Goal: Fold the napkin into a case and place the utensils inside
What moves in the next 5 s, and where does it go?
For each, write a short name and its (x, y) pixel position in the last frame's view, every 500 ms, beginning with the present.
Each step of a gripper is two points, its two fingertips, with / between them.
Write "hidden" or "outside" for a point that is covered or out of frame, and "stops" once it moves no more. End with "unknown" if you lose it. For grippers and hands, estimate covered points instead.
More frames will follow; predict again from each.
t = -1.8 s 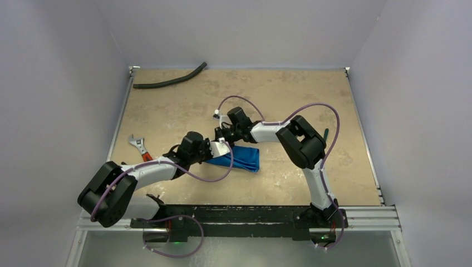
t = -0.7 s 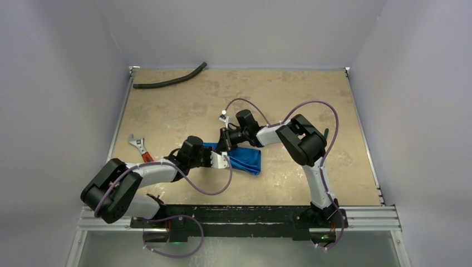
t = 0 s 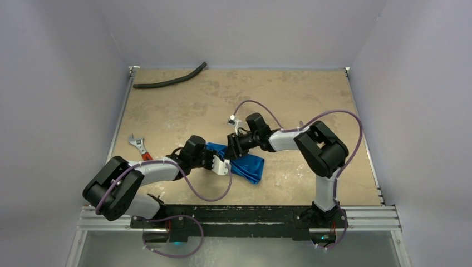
blue napkin: (235, 162) (235, 163) (235, 163) (234, 163) (231, 162) (227, 160) (222, 162) (219, 165) (219, 166) stops
robot's left gripper: (216, 155)/(215, 156) (215, 157)/(215, 158) (215, 157)/(215, 158) (215, 158)/(215, 158) (213, 158)/(213, 159) (206, 160)/(206, 160) (206, 157)/(205, 164) (212, 153)/(212, 155) (218, 153)/(218, 154) (219, 153)/(219, 154) (221, 159)/(220, 160)
robot's right gripper: (222, 161)/(227, 158) (235, 158)/(241, 149) (239, 178)/(243, 161) (240, 179)/(242, 166) (240, 170)/(240, 170) (236, 165)/(236, 165) (231, 167)/(231, 167) (230, 169)/(230, 169) (229, 170)/(229, 170) (228, 172)/(228, 172) (224, 171)/(224, 171)

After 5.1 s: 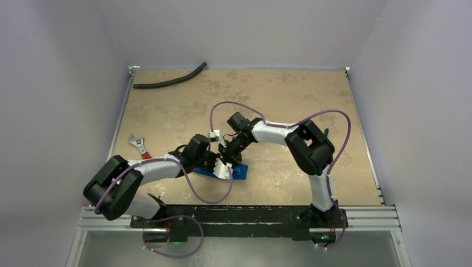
robot's left gripper: (220, 160)/(220, 161) (219, 161)/(219, 162) (222, 146)/(221, 149) (218, 163)/(217, 166) (213, 168)/(213, 170) (205, 164)/(205, 165) stops
robot's right gripper: (224, 171)/(224, 171) (224, 170)/(224, 170) (225, 170)/(225, 170) (225, 170)/(225, 170) (225, 170)/(225, 170) (225, 170)/(225, 170) (225, 171)/(225, 171) (225, 170)/(225, 168) (227, 156)/(227, 155) (226, 175)/(226, 175) (232, 176)/(232, 176)

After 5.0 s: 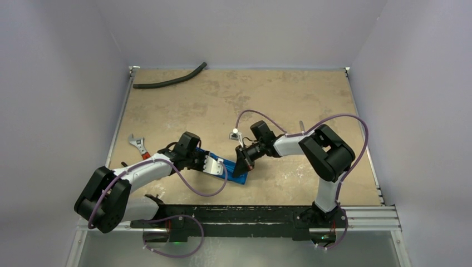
robot's left gripper: (205, 161)/(205, 161) (204, 162)/(204, 163) (207, 150)/(207, 157) (189, 140)/(194, 159) (194, 146)/(196, 153) (195, 150)/(195, 150) (199, 150)/(199, 151) (196, 161)/(197, 162) (199, 158)/(198, 167) (197, 146)/(195, 165) (191, 152)/(181, 172)
robot's right gripper: (232, 176)/(232, 176) (235, 176)/(235, 176) (234, 167)/(234, 167) (236, 162)/(236, 162) (236, 161)/(236, 161) (236, 161)/(236, 161) (236, 161)/(236, 161) (237, 161)/(237, 161) stops

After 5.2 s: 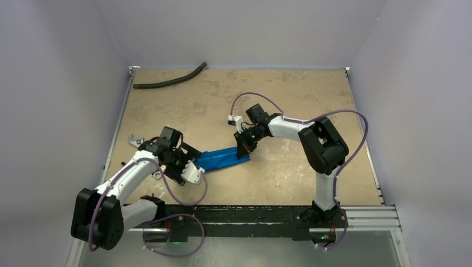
blue napkin: (221, 159) (221, 159) (221, 158) (222, 156) (224, 150) (219, 149) (213, 148) (213, 145) (221, 162) stops
robot's left gripper: (192, 154)/(181, 172) (195, 160)/(185, 175) (197, 162)/(192, 169) (196, 166)/(196, 167) (206, 156)/(206, 157) (205, 151)/(205, 152) (202, 148)/(202, 149) (200, 145)/(200, 145) (201, 150)/(201, 150) (203, 159)/(203, 160) (200, 155)/(200, 156)
robot's right gripper: (238, 157)/(238, 157) (238, 157)/(238, 157) (238, 156)/(238, 156) (238, 156)/(238, 156) (234, 139)/(243, 126) (239, 148)/(241, 128) (226, 164)/(224, 145) (221, 145)/(221, 145) (231, 158)/(231, 158) (231, 177)/(231, 177) (229, 171)/(227, 161)

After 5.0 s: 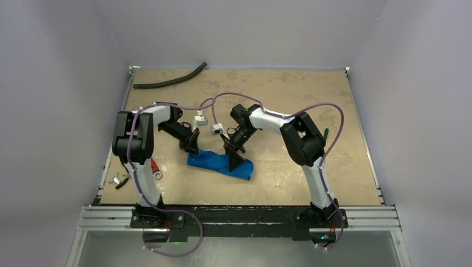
robot's left gripper: (200, 155)/(200, 156) (200, 155)/(200, 155) (200, 155)/(200, 155) (199, 155)/(199, 155) (198, 155)/(199, 155) (198, 155)/(199, 155) (198, 155)/(198, 155) (193, 153)/(198, 153) (190, 140)/(198, 148) (196, 140)/(202, 147) (195, 143)/(199, 150)
robot's right gripper: (229, 170)/(227, 160) (233, 148)/(238, 134) (213, 154)/(214, 147) (206, 168)/(209, 158) (204, 145)/(213, 132) (213, 139)/(213, 139) (206, 161)/(206, 161) (206, 165)/(206, 165) stops

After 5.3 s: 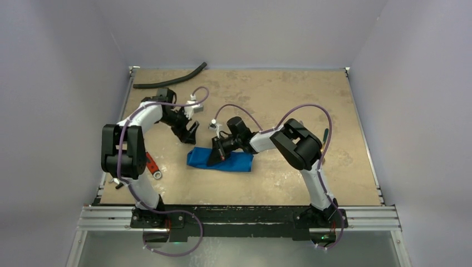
silver fork: (304, 136) hidden (304, 136) (304, 136) (299, 135) (271, 124) (243, 114) (229, 126) (218, 132) (213, 128) (209, 119)
robot's left gripper: (188, 132)/(196, 143) (194, 137)/(198, 151) (192, 116)/(199, 131) (177, 100)/(188, 114) (168, 98)/(182, 109) (175, 94)/(188, 105) (198, 99)/(203, 117) (211, 110)/(206, 128) (209, 119)/(207, 123) (205, 118)/(205, 118) (197, 106)/(197, 106)
robot's right gripper: (208, 164)/(208, 164) (209, 160)/(211, 159) (227, 129)/(231, 127) (292, 115)/(306, 121) (297, 128)/(304, 131) (282, 128)/(282, 128) (238, 106)/(238, 106) (223, 120)/(223, 120) (209, 126)/(209, 126) (205, 126)/(207, 125) (227, 130)/(232, 129)

